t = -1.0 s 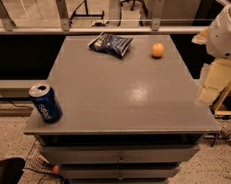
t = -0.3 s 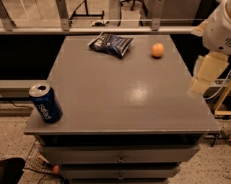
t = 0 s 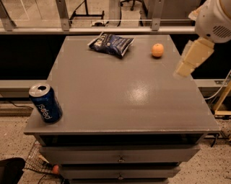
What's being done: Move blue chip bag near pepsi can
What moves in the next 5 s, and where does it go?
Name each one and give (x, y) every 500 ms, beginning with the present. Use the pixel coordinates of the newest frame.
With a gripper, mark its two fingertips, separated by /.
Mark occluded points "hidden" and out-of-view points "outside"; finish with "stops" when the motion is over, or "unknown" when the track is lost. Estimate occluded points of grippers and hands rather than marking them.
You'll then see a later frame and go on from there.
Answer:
robot gripper with cream fingers: (177, 77)/(189, 16) (160, 61)/(181, 3) (151, 54)/(176, 4) (137, 52)/(159, 11) (126, 52)/(145, 17) (116, 53)/(133, 23) (112, 54)/(128, 28) (109, 54)/(126, 31) (108, 56)/(123, 34) (107, 56)/(121, 37) (107, 54)/(118, 39)

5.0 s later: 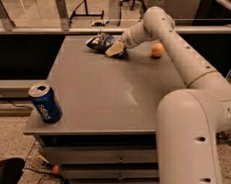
blue chip bag: (107, 44) (107, 43) (107, 42) (108, 41) (111, 38) (114, 35) (113, 47) (111, 65) (109, 83) (109, 85) (108, 96)
robot gripper with cream fingers: (107, 54)/(118, 39) (108, 52)/(117, 39) (108, 51)/(117, 39) (110, 49)/(118, 37) (114, 46)/(122, 32) (118, 42)/(126, 27) (118, 54)/(126, 38) (117, 73)/(125, 56) (116, 92)/(124, 75) (116, 95)/(124, 77) (114, 99)/(122, 76)

